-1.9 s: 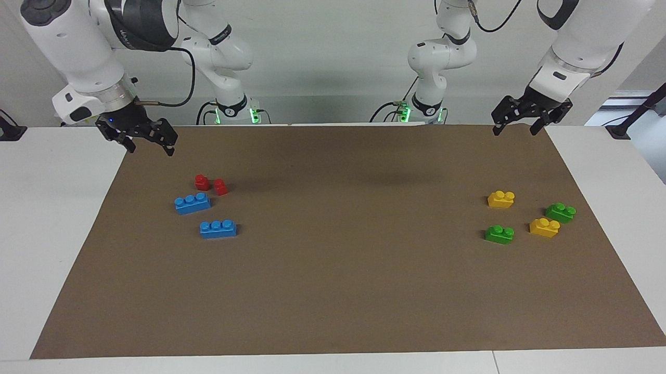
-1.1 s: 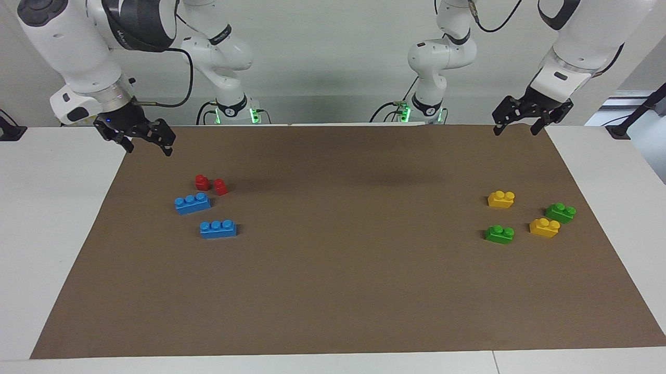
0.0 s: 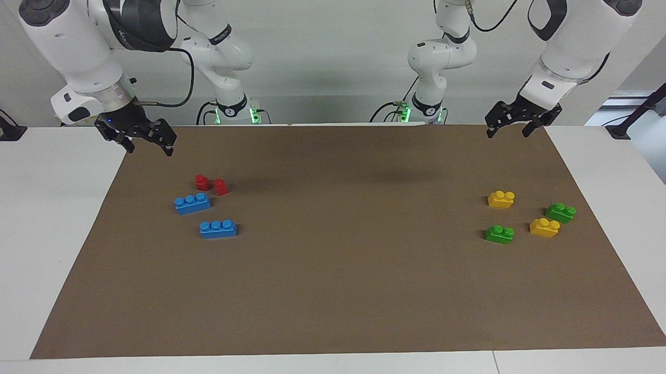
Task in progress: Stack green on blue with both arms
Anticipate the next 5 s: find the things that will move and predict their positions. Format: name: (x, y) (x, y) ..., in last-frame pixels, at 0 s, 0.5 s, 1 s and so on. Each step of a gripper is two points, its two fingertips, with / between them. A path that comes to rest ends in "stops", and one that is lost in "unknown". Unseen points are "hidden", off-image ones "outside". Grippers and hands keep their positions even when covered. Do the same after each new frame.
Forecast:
robot's left gripper: (492, 135)/(525, 133) (488, 154)/(518, 150) (488, 175)/(514, 166) (493, 203)/(510, 189) (506, 228)/(509, 208) (509, 242)/(509, 220) (514, 249)/(510, 226) (511, 249)/(508, 225) (510, 248)/(506, 225) (507, 242)/(506, 234) (505, 242)/(504, 233)
robot's right gripper: (134, 150)/(169, 153) (131, 152)/(167, 155) (138, 174)/(166, 186) (176, 205)/(184, 228) (192, 214)/(194, 239) (200, 213)/(200, 239) (201, 213)/(202, 239) (207, 214)/(206, 240) (207, 217)/(206, 242) (208, 220)/(207, 243) (213, 229)/(212, 238)

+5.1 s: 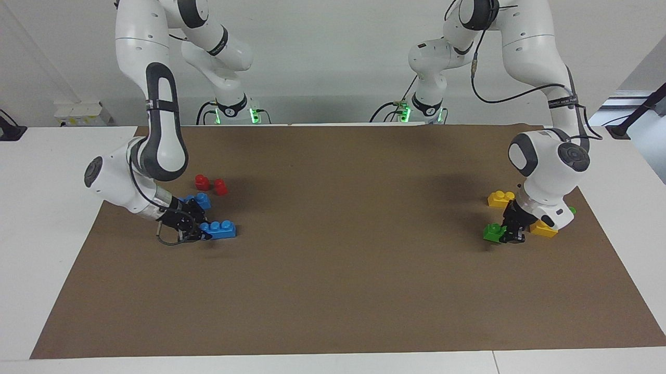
blue toy brick: (218, 230) (232, 226) (290, 219) (329, 212) (345, 212) (351, 215) stops
green toy brick: (495, 233) (483, 219) (459, 203) (429, 194) (398, 189) (370, 186) (359, 193) (354, 201) (353, 205) stops
robot's left gripper: (505, 241)/(504, 232) (496, 227)/(496, 218) (473, 211)/(473, 201) (436, 202)/(435, 193) (408, 196)/(406, 186) (379, 194)/(377, 186) (368, 201)/(367, 193) (362, 209)/(361, 201) (363, 213)/(362, 205) stops
robot's right gripper: (212, 229)/(211, 238) (211, 224)/(210, 234) (278, 213)/(277, 224) (329, 209)/(328, 218) (337, 210)/(337, 219) (342, 213)/(342, 221) stops

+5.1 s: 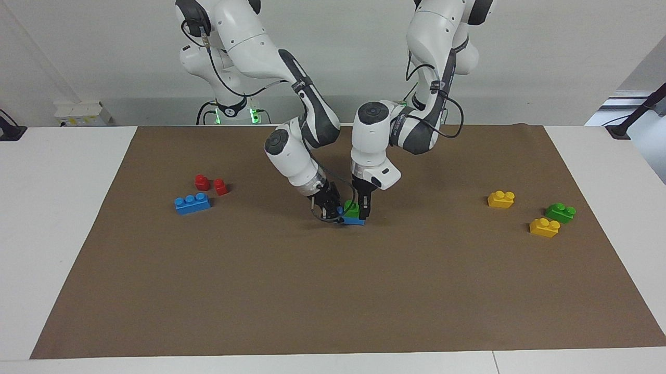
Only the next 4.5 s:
robot's left gripper: (363, 220)/(362, 207) (375, 227)/(372, 205) (412, 226)/(411, 202) (456, 226)/(458, 202) (486, 219)/(498, 198) (503, 201)/(528, 186) (506, 166)/(538, 159) (502, 131)/(534, 126) (498, 122)/(530, 116) (500, 129)/(532, 124)
robot's right gripper: (343, 213)/(342, 222) (343, 213)/(342, 222) (340, 210)/(338, 227) (305, 209)/(306, 230) (238, 200)/(252, 218) (176, 183)/(201, 192) (151, 158)/(183, 162) (140, 145)/(174, 149) (135, 144)/(169, 149) (130, 148)/(167, 148)

